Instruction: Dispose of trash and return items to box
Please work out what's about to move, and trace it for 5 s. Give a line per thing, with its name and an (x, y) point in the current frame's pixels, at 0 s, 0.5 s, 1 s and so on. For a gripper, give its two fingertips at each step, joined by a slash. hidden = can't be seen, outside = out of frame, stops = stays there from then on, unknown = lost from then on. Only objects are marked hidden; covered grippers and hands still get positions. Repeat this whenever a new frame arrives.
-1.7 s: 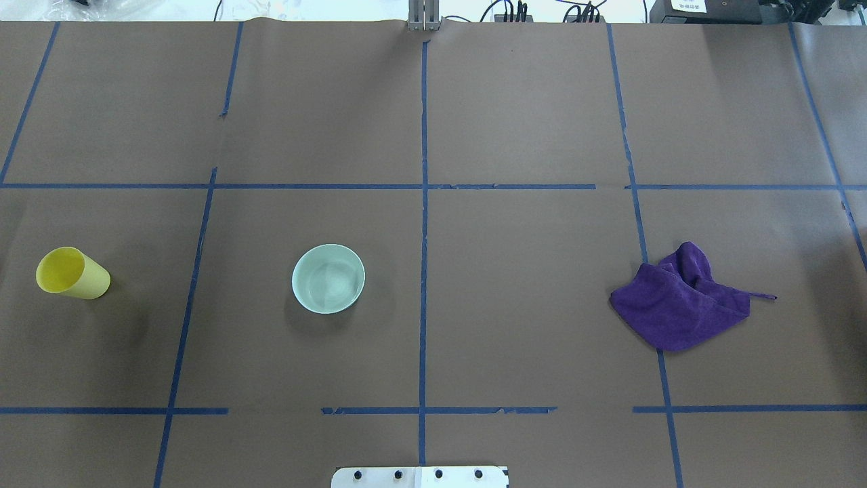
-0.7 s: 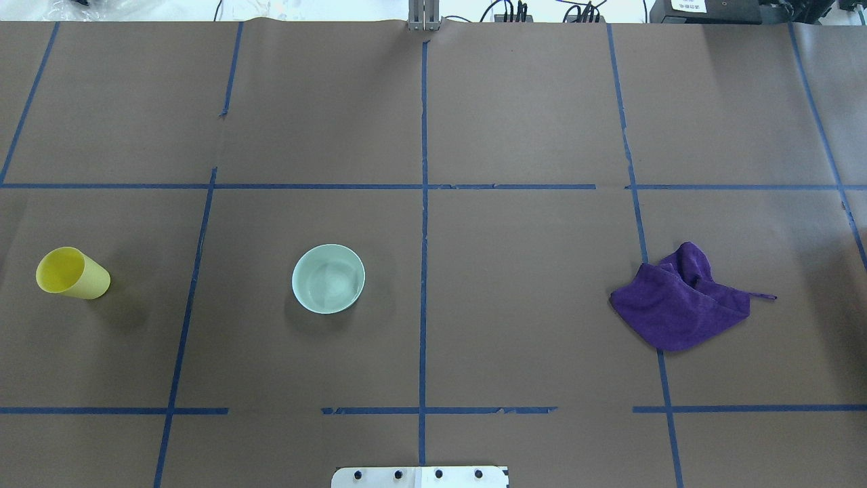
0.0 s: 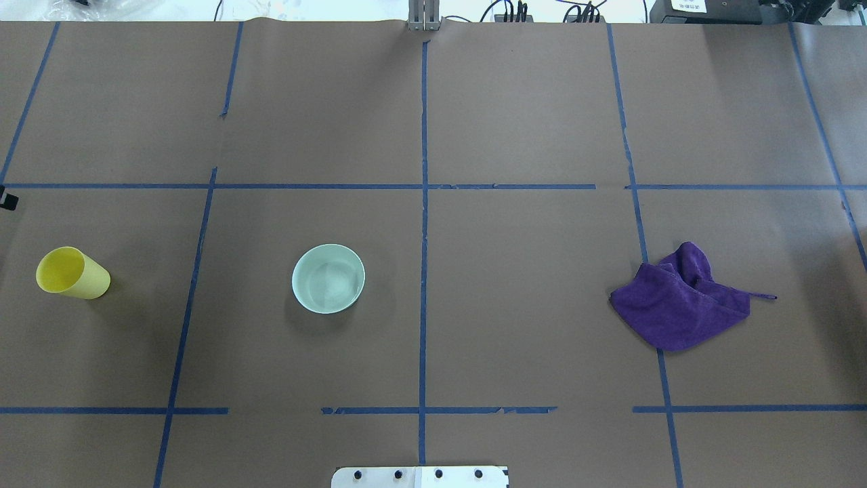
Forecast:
yellow cup: (73, 272) (73, 272) (73, 272) (72, 270) (70, 264) (68, 259) (65, 250) (58, 232) (30, 166) hidden hidden
robot's left gripper: outside/(11, 201) outside/(48, 246) (14, 257)/(63, 260) (26, 269)/(71, 273) (52, 271)/(62, 272) (57, 270)/(58, 270) (46, 251)/(47, 251) (40, 237)/(42, 237) (5, 169)/(7, 169) outside outside
robot's right gripper: outside outside outside outside outside outside (837, 164)/outside (754, 205)/(809, 215) (711, 242)/(764, 253) (685, 266)/(737, 275) (655, 272)/(705, 279)

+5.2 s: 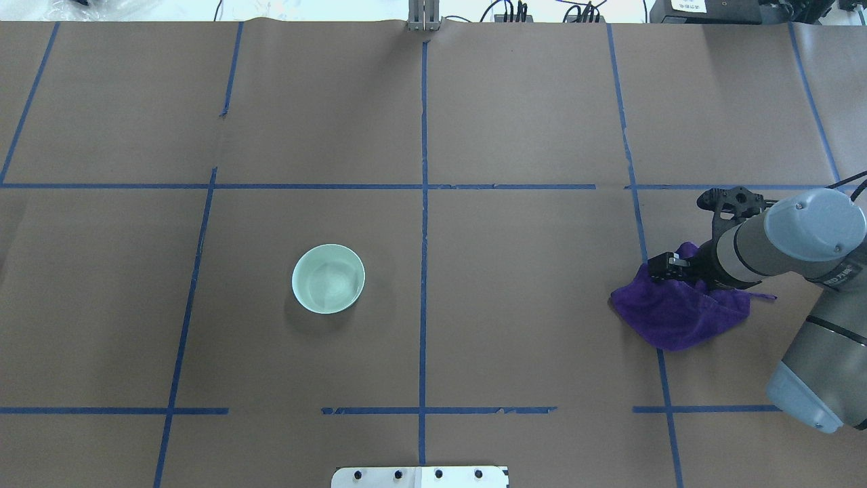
purple cloth: (680, 300) (681, 300) (684, 302) (693, 292) (735, 252) (795, 208) (827, 189) (850, 182) (856, 182) (861, 182) (864, 187)
robot's right gripper: (653, 273)/(703, 280) (656, 277)/(704, 283) (674, 283)/(680, 284) (695, 272)/(699, 273) (747, 227)/(751, 228) (808, 184)/(812, 185) (855, 163)/(859, 164) outside outside outside outside

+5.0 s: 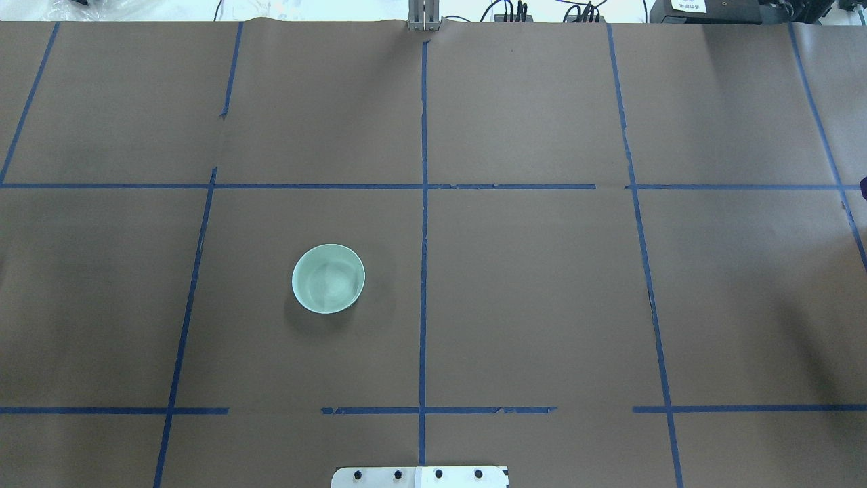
robot's left gripper: outside outside outside outside/(25, 178) (87, 231)/(135, 229) (179, 264)/(227, 257) (239, 293)/(287, 284) (263, 291)/(311, 281) (269, 289)/(314, 280) (280, 291)/(310, 285) (298, 288)/(299, 287)

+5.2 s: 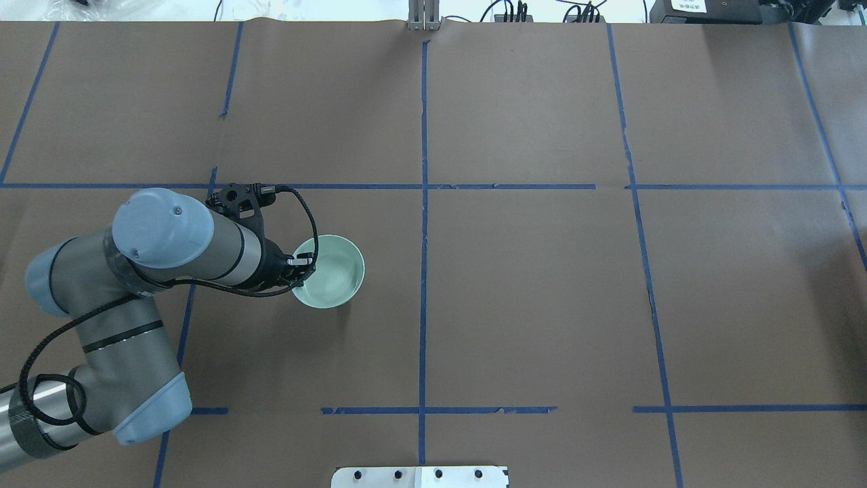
pale green bowl: (328, 271) (285, 211) (218, 168) (94, 143) hidden hidden hidden hidden hidden hidden hidden
robot's left gripper: (295, 279)/(296, 279) (252, 223)/(254, 222) (186, 179)/(188, 179) (64, 147)/(66, 147) outside outside outside outside outside outside outside

